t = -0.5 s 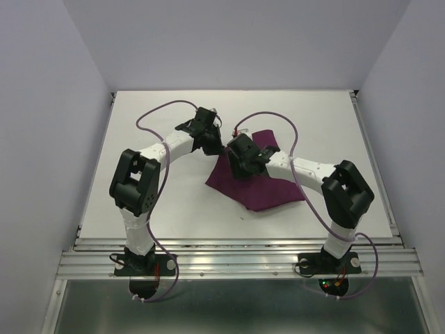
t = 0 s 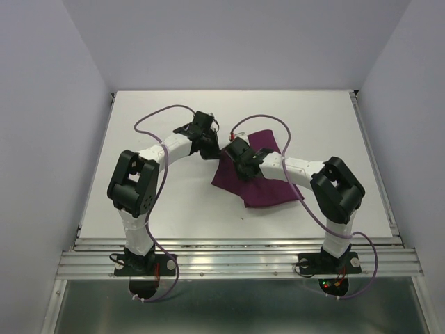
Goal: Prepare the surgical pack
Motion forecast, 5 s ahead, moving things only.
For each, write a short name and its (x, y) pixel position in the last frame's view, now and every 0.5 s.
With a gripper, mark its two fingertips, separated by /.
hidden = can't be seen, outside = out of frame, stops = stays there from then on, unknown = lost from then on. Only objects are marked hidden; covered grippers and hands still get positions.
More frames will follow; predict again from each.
purple cloth: (258, 173) (259, 171) (260, 170) (263, 169) (267, 170) (270, 171) (272, 171) (270, 171) (263, 169) (257, 166) (254, 166)
left gripper: (222, 157)/(219, 159) (225, 162)/(222, 164) (229, 168)/(225, 170) (237, 170)/(234, 173) (245, 170)/(242, 173) (249, 170)/(246, 174) (250, 173)/(247, 177) (245, 176)/(242, 180) (230, 180)/(226, 182) (215, 175)/(211, 177) (216, 164)/(213, 166)
right gripper: (240, 179)/(244, 181) (241, 176)/(245, 178) (242, 172)/(246, 175) (245, 171)/(249, 173) (249, 169)/(254, 171) (253, 169)/(257, 171) (253, 169)/(258, 171) (251, 169)/(255, 172) (244, 168)/(248, 171) (230, 165)/(241, 169) (238, 170)/(243, 174)

